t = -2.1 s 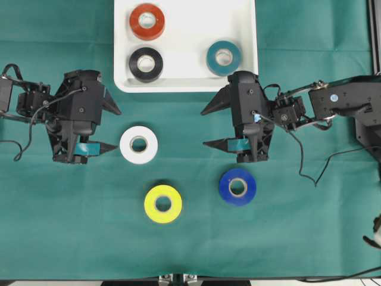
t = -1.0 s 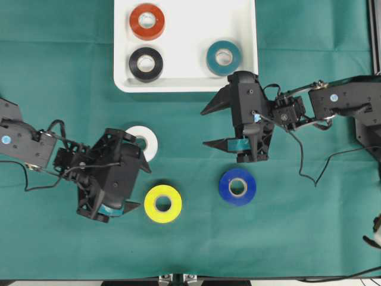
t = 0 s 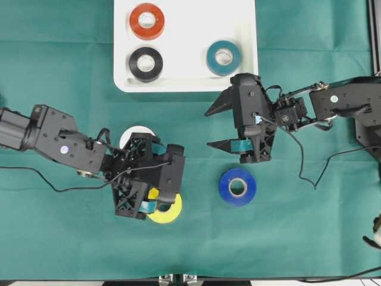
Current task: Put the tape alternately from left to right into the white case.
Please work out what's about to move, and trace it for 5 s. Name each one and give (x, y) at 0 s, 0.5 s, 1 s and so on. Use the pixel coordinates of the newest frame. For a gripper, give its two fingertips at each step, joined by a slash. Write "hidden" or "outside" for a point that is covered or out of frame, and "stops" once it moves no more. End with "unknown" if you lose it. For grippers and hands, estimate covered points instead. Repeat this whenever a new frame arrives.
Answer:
yellow tape roll: (163, 204) (164, 202) (164, 201) (163, 200) (162, 188) (162, 160) (167, 123) (175, 79) (180, 66) (184, 61) (187, 56)
robot's left gripper: (167, 172)/(160, 202) (169, 170)/(163, 201) (172, 177)/(168, 197) (169, 186)/(169, 189) (165, 183)/(164, 186) (165, 161)/(164, 164) (171, 102)/(170, 105) (179, 58)/(179, 61) (191, 46)/(191, 49) (191, 43)/(191, 46) (185, 31)/(185, 65)

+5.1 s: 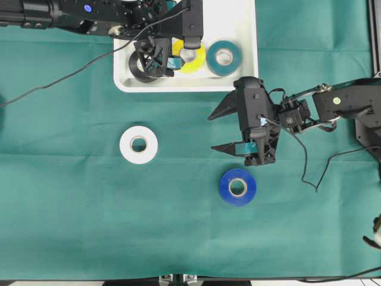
robot's left gripper: (185, 31)/(185, 65) (180, 34)/(179, 70) (162, 67)/(157, 103) (145, 98)/(141, 134) (136, 105)/(132, 140) (137, 104)/(133, 140) (140, 105)/(136, 141) (138, 105)/(134, 141) stops
robot's right gripper: (214, 151)/(212, 118) (214, 151)/(212, 118) (214, 151)/(212, 118) (214, 151)/(212, 118) (214, 151)/(212, 118) (216, 159)/(213, 126) (235, 185)/(231, 152) (236, 187)/(234, 155) (236, 190)/(234, 159) (232, 184)/(232, 160) (229, 179)/(229, 168)

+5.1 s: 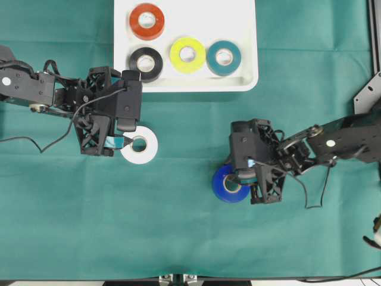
blue tape roll: (232, 184) (229, 166) (222, 111) (227, 59) (226, 31) (225, 25) (223, 20) stops
robot's left gripper: (135, 106)/(132, 141) (135, 106)/(132, 141) (135, 106)/(131, 141) (135, 106)/(131, 142) (136, 109)/(131, 144) (136, 112)/(131, 148) (135, 113)/(130, 149) (136, 114)/(130, 149) (135, 118)/(129, 153) stops
robot's right gripper: (228, 179)/(228, 168) (226, 165)/(226, 153) (220, 104)/(223, 93) (227, 54)/(232, 44) (227, 24)/(233, 15) (224, 14)/(231, 6) (225, 13)/(231, 4) (223, 20)/outside (222, 21)/outside (217, 69)/(227, 41) (226, 118)/(227, 86)

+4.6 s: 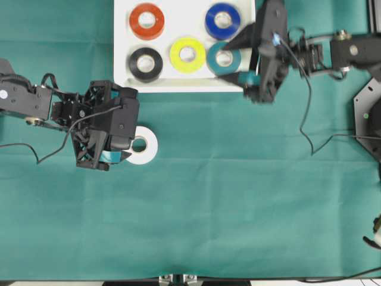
white tape roll: (139, 145) (139, 145) (139, 145) (139, 145) (139, 145) (139, 145) (140, 145) (141, 143) (143, 137) (157, 95) (168, 48)
robot's left gripper: (136, 120)/(130, 155) (135, 120)/(129, 155) (138, 142)/(129, 177) (141, 147)/(134, 181) (144, 146)/(138, 179) (142, 156)/(141, 163) (142, 156)/(141, 159) (142, 156)/(141, 160) (143, 149)/(143, 152) (158, 105)/(158, 108) (171, 54)/(171, 58)
robot's right gripper: (217, 79)/(225, 50) (227, 123)/(228, 91) (228, 125)/(228, 94) (228, 125)/(228, 94) (228, 125)/(228, 94) (228, 125)/(228, 94) (228, 127)/(228, 96) stops

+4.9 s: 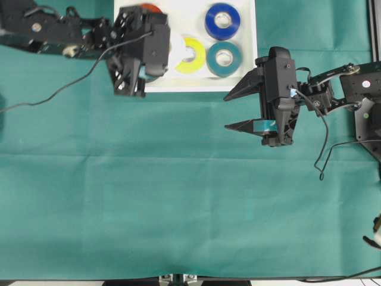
white tape roll: (167, 51) (174, 40) (180, 29) (186, 21) stops
robot's left gripper: (168, 62)/(167, 65) (181, 29)/(181, 32) (183, 16)/(183, 19) (186, 14)/(185, 33) (182, 9)/(180, 41) (173, 21)/(170, 53) (157, 54)/(153, 86) (150, 91)/(144, 123) (149, 98)/(143, 129) (143, 95)/(137, 127) (121, 91)/(116, 125)
robot's right gripper: (228, 130)/(228, 98) (228, 130)/(228, 99) (228, 130)/(228, 99) (228, 130)/(228, 99) (228, 130)/(228, 99) (228, 130)/(228, 99) (228, 130)/(228, 99) (228, 131)/(228, 100) (228, 131)/(228, 100) (229, 130)/(228, 98) (236, 122)/(237, 89)

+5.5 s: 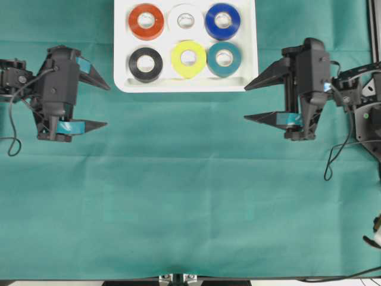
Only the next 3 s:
robot's left gripper: (109, 89)/(105, 124) (91, 84)/(88, 120) (71, 80)/(68, 117) (52, 77)/(50, 115) (48, 78)/(46, 115) (43, 77)/(40, 114) (42, 78)/(40, 114)
robot's right gripper: (248, 120)/(249, 87) (277, 114)/(277, 80) (297, 107)/(298, 73) (304, 103)/(306, 69) (308, 103)/(311, 69) (311, 104)/(313, 71) (311, 105)/(313, 71)

